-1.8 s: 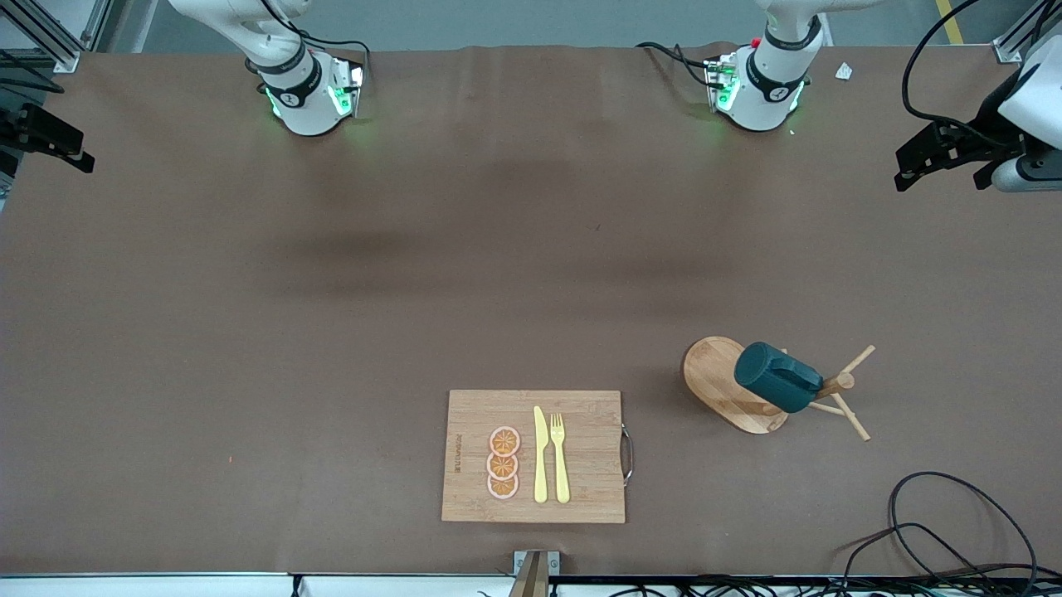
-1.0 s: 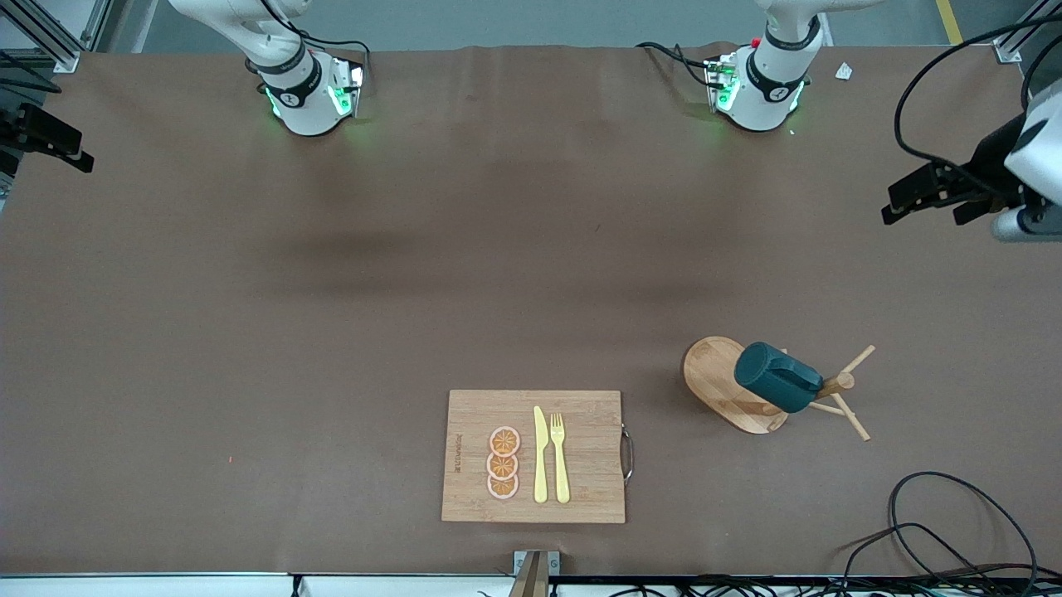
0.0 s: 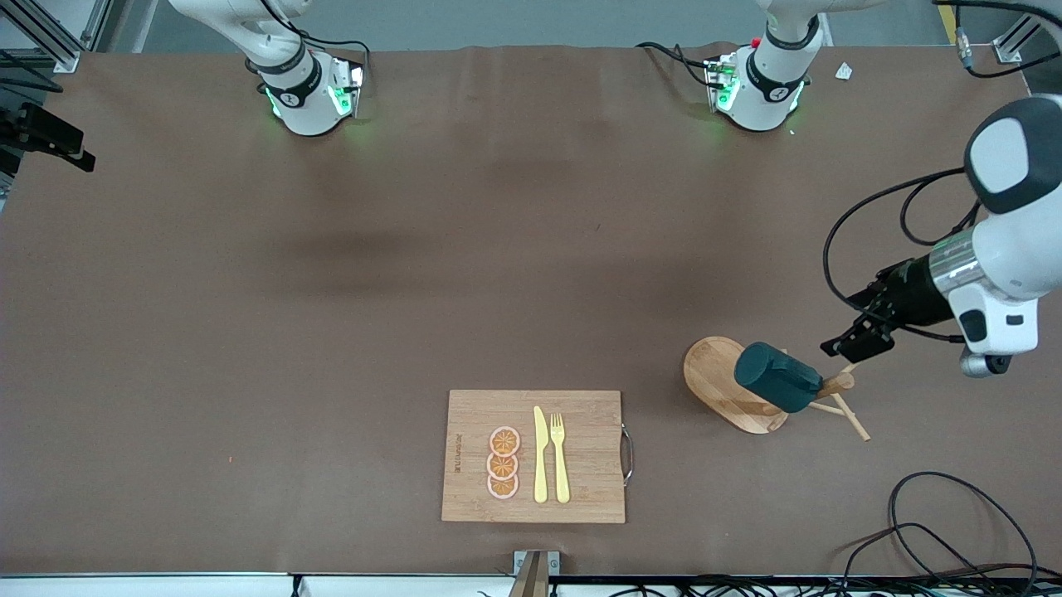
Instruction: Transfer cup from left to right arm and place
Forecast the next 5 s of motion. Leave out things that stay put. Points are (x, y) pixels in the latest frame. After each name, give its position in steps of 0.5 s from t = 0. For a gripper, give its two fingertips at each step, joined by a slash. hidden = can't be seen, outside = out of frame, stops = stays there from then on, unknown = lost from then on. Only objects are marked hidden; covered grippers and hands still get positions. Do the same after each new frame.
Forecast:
dark teal cup: (777, 376) (777, 376) (777, 376) (776, 376) (775, 376) (767, 375) (727, 360) (643, 336) (547, 323) (504, 322) (465, 316)
robot's left gripper: (827, 350)/(850, 307) (797, 386)/(808, 337) (777, 395)/(786, 345) (772, 397)/(781, 348) (764, 396)/(770, 352) (765, 397)/(771, 354) (715, 379)/(724, 335) (610, 334)/(636, 300) (515, 318)/(551, 297) (476, 315)/(517, 309) (447, 307)/(487, 312)

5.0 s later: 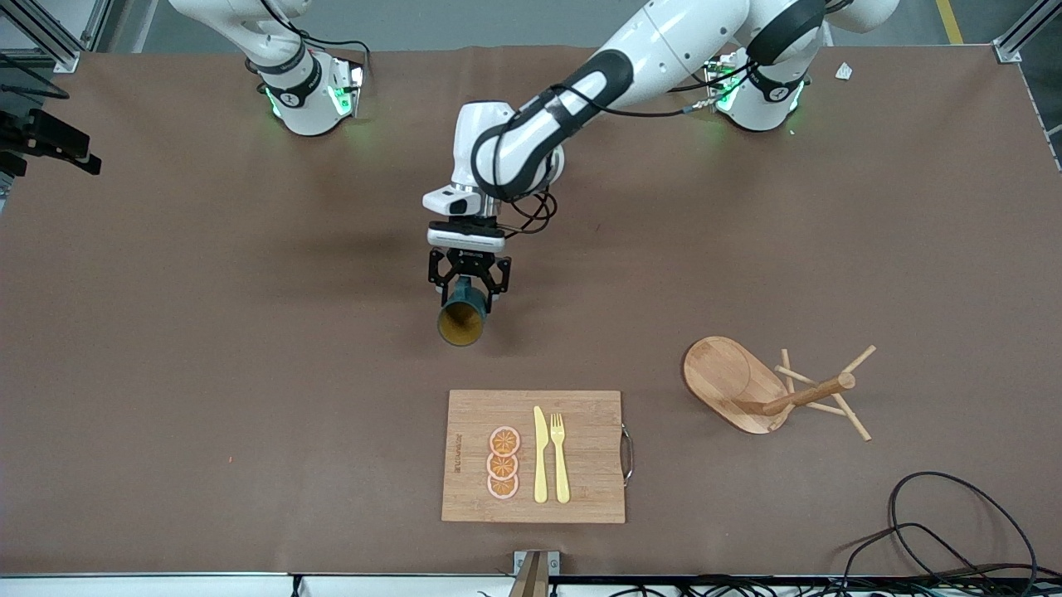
dark teal cup: (463, 315) (444, 305) (456, 310) (464, 307) (465, 307) (465, 307) (465, 307) (464, 307) (444, 306) (397, 309) (308, 314)
robot's left gripper: (446, 306)/(486, 312) (432, 302)/(467, 313) (445, 307)/(479, 316) (460, 288)/(501, 293) (491, 236)/(531, 220) (532, 227)/(568, 197) (598, 270)/(637, 230) (699, 316)/(751, 278) (809, 330)/(874, 305) (903, 302)/(975, 287) (944, 225)/(1021, 219)
robot's right gripper: (26, 169)/(96, 167) (34, 204)/(102, 203) (37, 251)/(101, 253) (71, 257)/(129, 273) (205, 265)/(249, 291) (324, 271)/(365, 293) (394, 279)/(435, 294) (424, 289)/(452, 298) (438, 297)/(440, 297) (375, 312)/(377, 311) (277, 325)/(278, 323)

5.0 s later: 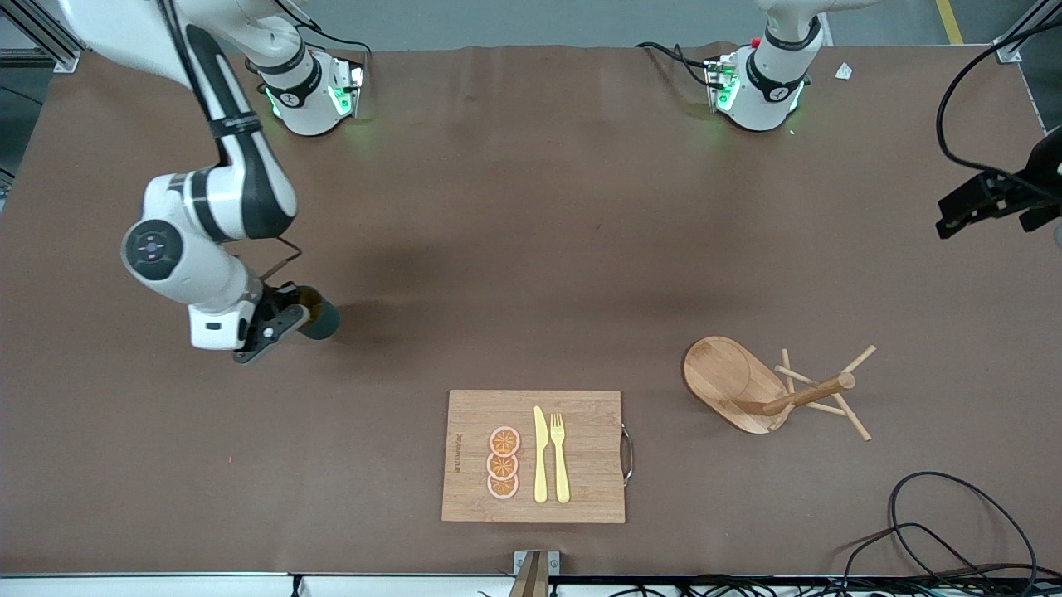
dark teal cup: (310, 313) (282, 315) (254, 316) (238, 317) stops
robot's left gripper: (943, 231)/(1020, 224) (946, 201)/(1019, 197) (949, 204)/(1024, 197) (948, 205)/(1022, 196) (948, 205)/(1022, 196) (950, 205)/(1024, 196) (951, 205)/(1025, 196) (948, 203)/(1022, 195) (926, 195)/(1000, 190) (916, 195)/(990, 190) (917, 194)/(991, 189)
robot's right gripper: (284, 324)/(286, 323) (222, 331)/(224, 330) (217, 331)/(219, 330) (216, 330)/(217, 328) (203, 342)/(221, 319) (162, 331)/(205, 301) (119, 310)/(173, 292) (93, 284)/(151, 281) (73, 263)/(136, 262) (56, 243)/(121, 244) (33, 204)/(101, 209)

